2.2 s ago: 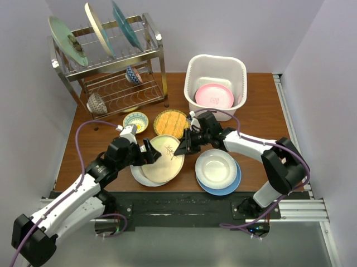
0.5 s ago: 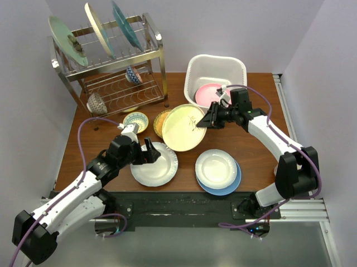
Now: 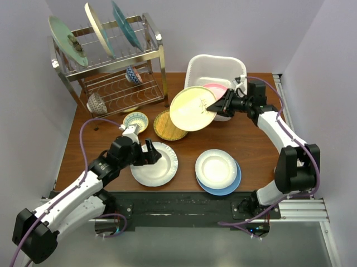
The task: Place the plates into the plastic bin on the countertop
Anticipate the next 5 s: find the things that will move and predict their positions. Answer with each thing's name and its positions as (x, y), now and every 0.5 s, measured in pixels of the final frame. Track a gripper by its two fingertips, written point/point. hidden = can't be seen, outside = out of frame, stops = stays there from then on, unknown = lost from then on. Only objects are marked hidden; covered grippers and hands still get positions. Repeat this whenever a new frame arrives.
cream plate with twig pattern: (194, 108) (207, 95) (211, 88) (213, 85) (216, 84) (217, 88) (216, 89) (211, 89) (212, 91) stops
robot's right gripper: (208, 109)/(209, 110) (219, 99)/(219, 101) (224, 94)/(224, 96) (225, 89)/(225, 91) (228, 87)/(229, 88) (228, 91)/(229, 93) (226, 90)/(227, 92) (222, 89)/(223, 90) (221, 90)/(224, 92) (219, 92)/(226, 96) (220, 94)/(228, 98)

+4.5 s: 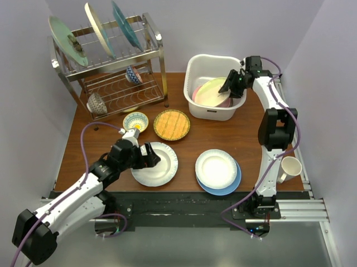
robot's left gripper: (143, 160)/(159, 158) (143, 161)/(159, 159) (143, 161)/(159, 160) (143, 161)/(159, 160) (143, 161)/(159, 160) (143, 161)/(159, 160) (138, 162)/(155, 159) (134, 165)/(151, 160) stops
robot's right gripper: (219, 92)/(226, 96) (220, 95)/(228, 98) (221, 95)/(230, 97) (224, 91)/(234, 94) (222, 83)/(233, 85) (208, 99)/(218, 101) (194, 125)/(203, 126) (179, 145)/(188, 144) (174, 158)/(182, 158) (170, 161)/(177, 161) (168, 162)/(170, 162)

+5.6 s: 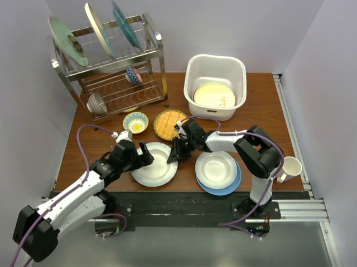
orange woven plate: (172, 125) (172, 125) (172, 125) (172, 125) (172, 125) (172, 125) (172, 125) (172, 125) (174, 125) (179, 127) (179, 127)
robot's right gripper: (168, 163)/(170, 163) (163, 167)/(166, 167) (166, 165)/(175, 164) (180, 144)/(188, 145) (183, 131)/(190, 133) (183, 128)/(188, 129) (183, 127)/(186, 128) (184, 127)/(187, 128) (184, 128)/(189, 129) (188, 131)/(194, 133) (193, 135)/(198, 137)

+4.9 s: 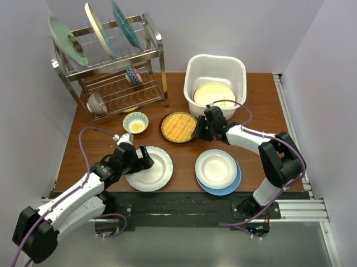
orange woven plate: (180, 127) (178, 126) (176, 125) (176, 125) (176, 127) (182, 127) (187, 126) (190, 131) (193, 123) (195, 108) (203, 96)
robot's left gripper: (135, 166)/(152, 162) (136, 166)/(153, 161) (136, 166)/(153, 161) (135, 166)/(153, 162) (135, 166)/(153, 162) (137, 161)/(154, 157) (138, 149)/(156, 145) stops
robot's right gripper: (192, 135)/(198, 137) (189, 134)/(194, 136) (188, 134)/(193, 136) (188, 133)/(192, 135) (191, 134)/(191, 134) (196, 125)/(196, 125) (201, 123)/(201, 123) (204, 130)/(205, 130) (207, 119)/(207, 119) (211, 105)/(211, 105) (220, 94)/(220, 94)

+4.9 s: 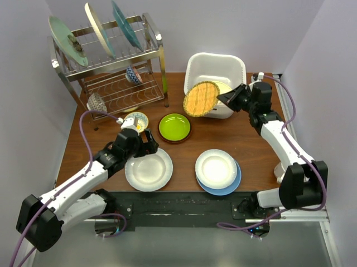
orange woven plate: (201, 98) (208, 89) (211, 84) (211, 86) (212, 89) (212, 91) (213, 94) stops
robot's left gripper: (140, 148)/(157, 144) (140, 149)/(157, 146) (139, 151)/(157, 148) (139, 152)/(157, 149) (139, 152)/(157, 149) (139, 152)/(156, 149) (138, 152)/(156, 149) (139, 152)/(156, 149) (142, 147)/(159, 144) (153, 129)/(171, 126) (157, 126)/(174, 124)
robot's right gripper: (219, 97)/(219, 97) (225, 88)/(226, 88) (225, 85)/(226, 85) (227, 82)/(227, 82) (227, 87)/(227, 87) (225, 85)/(228, 90) (226, 82)/(230, 89) (204, 92)/(210, 97) (194, 126)/(201, 129) (191, 123)/(196, 126) (188, 123)/(192, 124)

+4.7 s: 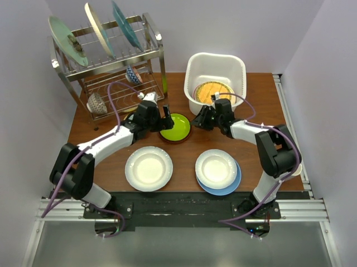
lime green plate: (175, 127) (175, 127) (175, 127) (175, 126) (176, 127) (175, 128) (174, 130) (177, 134) (181, 132) (182, 130) (182, 128)
dark red plate: (175, 129) (175, 129) (175, 129) (175, 129) (177, 130) (177, 130) (175, 132) (177, 136) stops
robot's left gripper: (156, 125)/(173, 123) (158, 127)/(175, 125) (158, 126)/(175, 124) (157, 127)/(174, 125) (156, 128)/(173, 126) (156, 129)/(173, 127) (154, 131)/(171, 129) (148, 127)/(166, 125) (145, 130)/(163, 127) (144, 130)/(162, 127) (144, 132)/(162, 129)
robot's right gripper: (190, 123)/(194, 125) (185, 122)/(189, 123) (185, 124)/(189, 125) (184, 128)/(188, 129) (186, 135)/(190, 137) (185, 134)/(186, 134) (187, 136)/(187, 136) (190, 138)/(191, 138) (195, 135)/(196, 135) (197, 135)/(198, 135) (199, 130)/(199, 130)

